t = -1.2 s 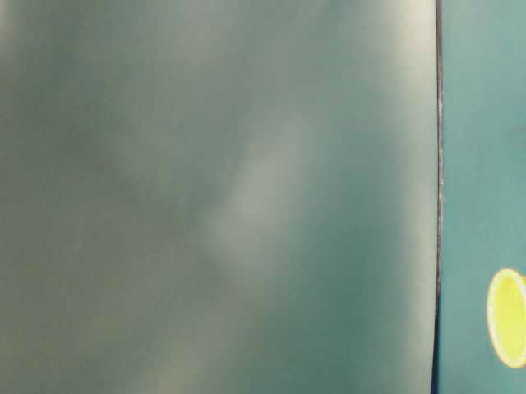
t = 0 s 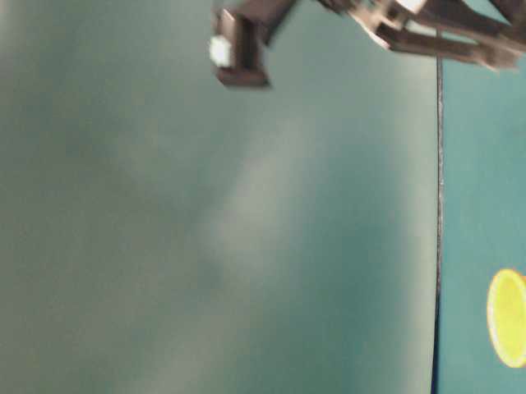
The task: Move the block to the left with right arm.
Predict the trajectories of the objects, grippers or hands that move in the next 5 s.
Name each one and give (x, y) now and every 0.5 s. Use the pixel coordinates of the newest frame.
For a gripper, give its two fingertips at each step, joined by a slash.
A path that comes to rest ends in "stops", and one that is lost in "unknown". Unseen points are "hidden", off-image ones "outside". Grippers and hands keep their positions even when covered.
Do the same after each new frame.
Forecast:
orange block: hidden hidden hidden (452, 39) (373, 66) (350, 236) hidden hidden hidden hidden hidden
black robot gripper: (514, 62)/(524, 39) outside outside (447, 44)/(460, 32) (364, 68)/(377, 58) (343, 233)/(356, 228) outside outside outside outside outside

